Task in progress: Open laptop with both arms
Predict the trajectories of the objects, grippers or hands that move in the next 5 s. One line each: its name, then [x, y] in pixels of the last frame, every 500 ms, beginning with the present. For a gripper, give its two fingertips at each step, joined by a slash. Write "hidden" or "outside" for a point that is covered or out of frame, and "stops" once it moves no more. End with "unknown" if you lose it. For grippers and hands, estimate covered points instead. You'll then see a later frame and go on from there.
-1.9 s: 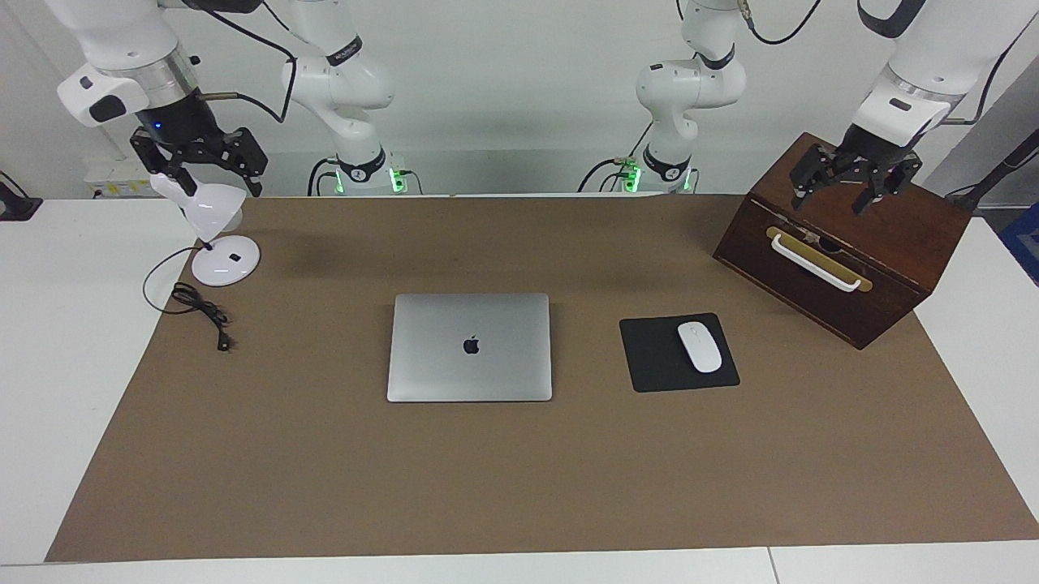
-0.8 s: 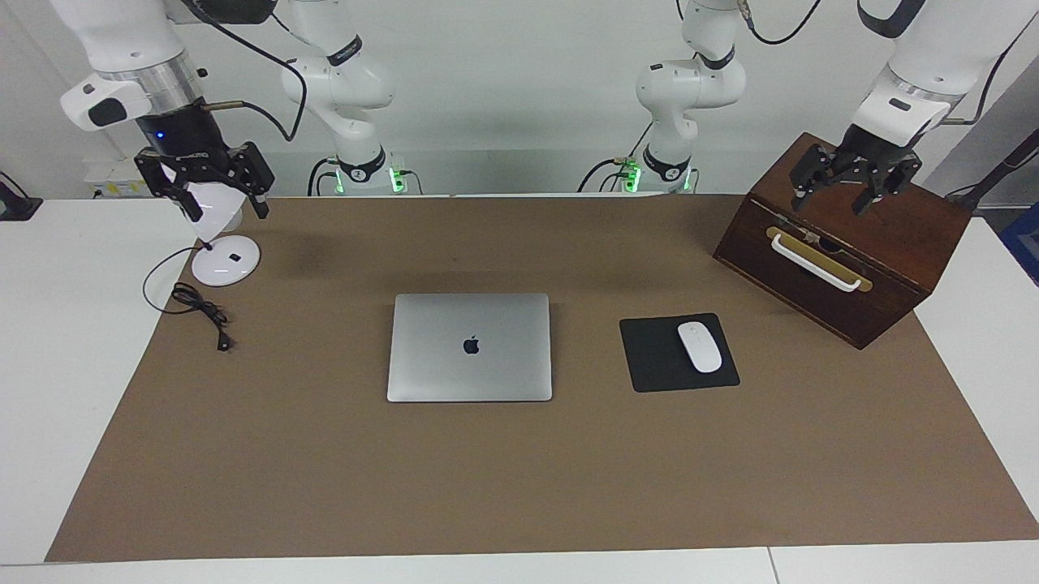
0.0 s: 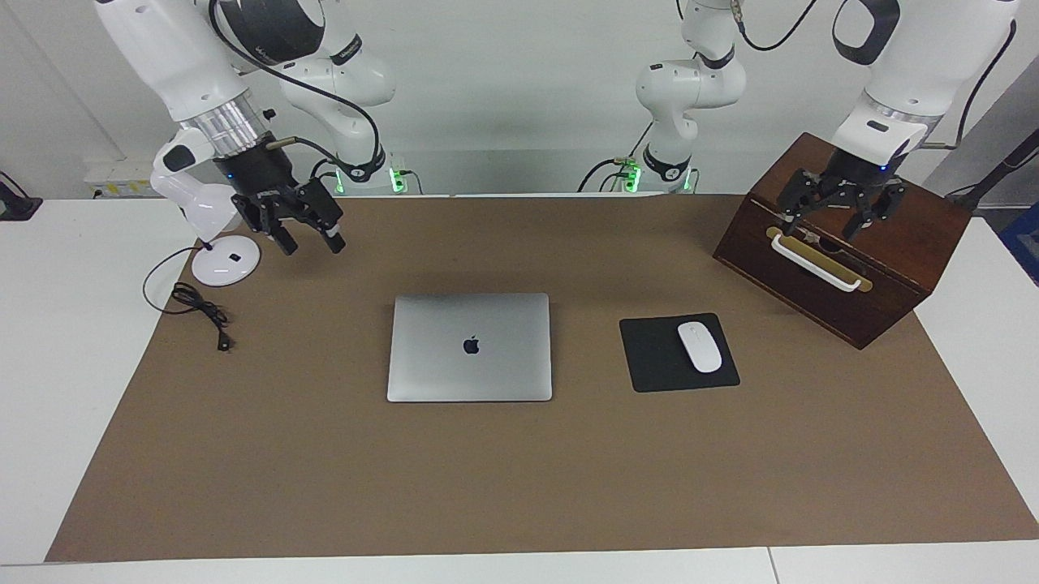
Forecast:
robot's left gripper: [789, 231]/[846, 234] [745, 251]/[801, 256] [715, 267]/[769, 274] [670, 278]/[718, 287] [616, 284]/[661, 295] [583, 288]/[625, 302] [553, 290]/[592, 305] [549, 289]/[588, 304] [552, 295]/[579, 305] [566, 303]/[566, 303] [560, 305]/[560, 305]
robot's right gripper: [293, 251]/[338, 250] [351, 257]/[382, 262] [403, 238]/[424, 248] [426, 228]/[449, 241] [421, 239]/[441, 254] [430, 244]/[451, 258] [435, 256]/[455, 270] [433, 271]/[452, 286] [431, 280]/[442, 295] stops

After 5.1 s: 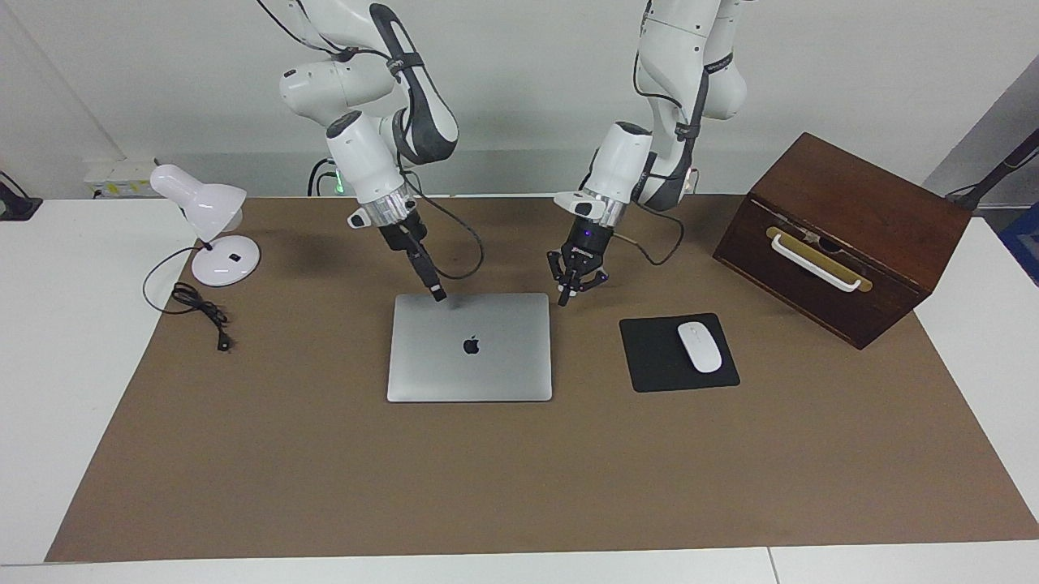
robot's left gripper: [561, 306]/[561, 306] [567, 308]/[567, 308] [561, 316]/[562, 317] [558, 326]/[559, 326] [554, 328]/[554, 328] [550, 326]/[550, 326] [541, 321]/[541, 321] stops
robot's right gripper: [433, 282]/[441, 298] [430, 285]/[439, 302] [424, 288]/[432, 305] [422, 290]/[430, 307] [418, 294]/[424, 311] [418, 296]/[425, 313] [419, 298]/[425, 315] [419, 299]/[426, 316] [421, 302]/[427, 319] [423, 307]/[428, 324] [424, 313]/[428, 329]

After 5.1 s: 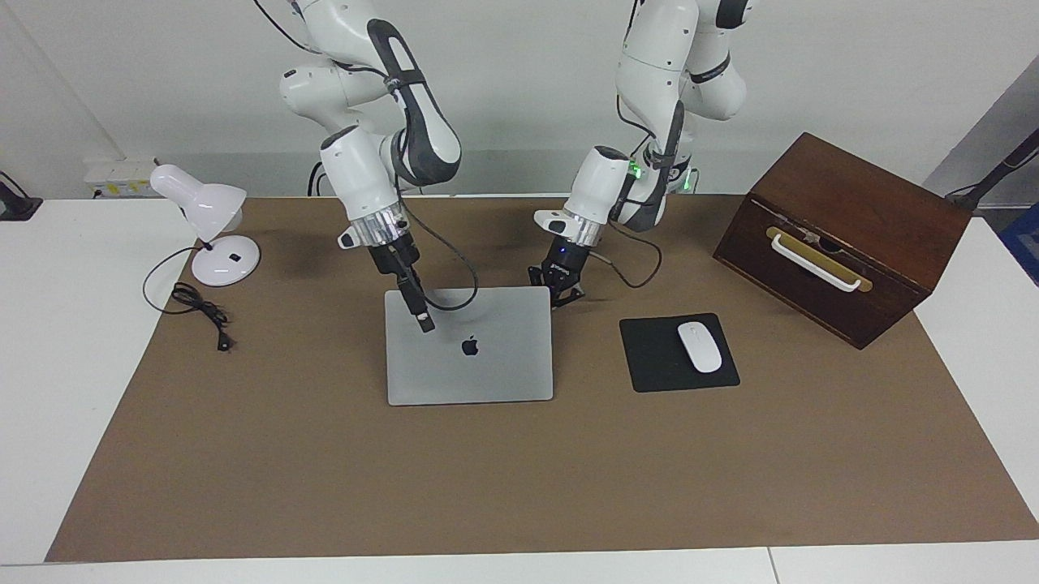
robot's left gripper: [540, 320]/[540, 320] [540, 320]/[540, 320] [540, 320]/[540, 320] [540, 320]/[540, 320] [540, 320]/[540, 320] [540, 320]/[540, 320] [540, 320]/[540, 320] [542, 322]/[542, 322] [546, 318]/[547, 318] [576, 305]/[576, 306] [637, 287]/[637, 287]
robot's right gripper: [425, 314]/[429, 330] [424, 321]/[426, 335] [423, 324]/[424, 336] [419, 332]/[415, 342] [403, 356]/[397, 370] [393, 374]/[383, 388] [425, 362]/[416, 376] [434, 316]/[418, 308] [368, 335]/[397, 325] [246, 261]/[292, 262] [221, 193]/[280, 198]

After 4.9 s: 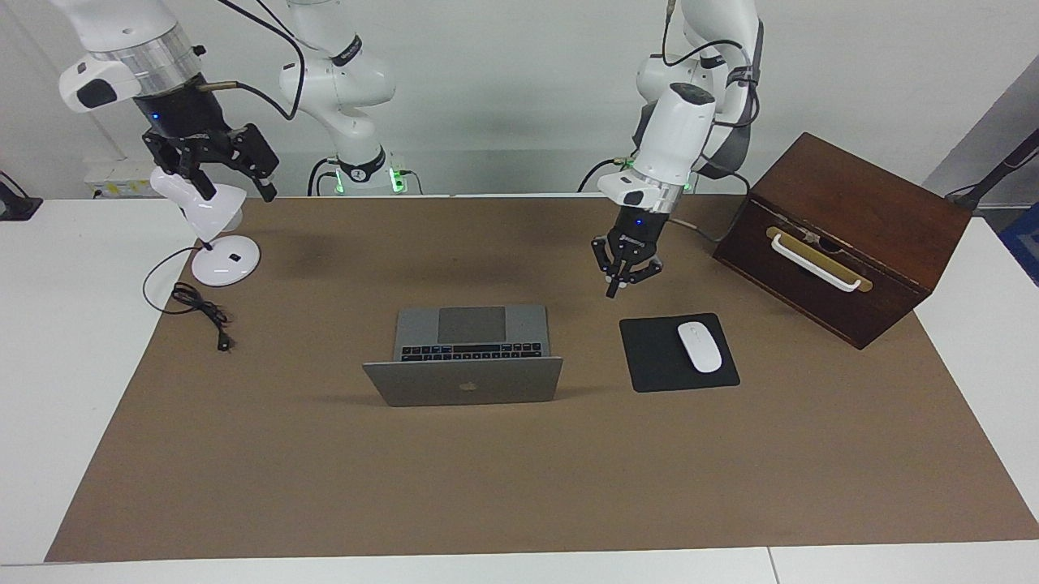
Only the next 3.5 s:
robot's left gripper: [613, 296]/[614, 296] [694, 266]/[694, 266] [744, 238]/[762, 244] [779, 225]/[834, 237] [802, 216]/[852, 215] [798, 194]/[847, 192] stops
robot's right gripper: [213, 196]/[270, 198] [224, 199]/[281, 205] [188, 195]/[245, 201] [206, 199]/[260, 206] [211, 213]/[265, 220] stops

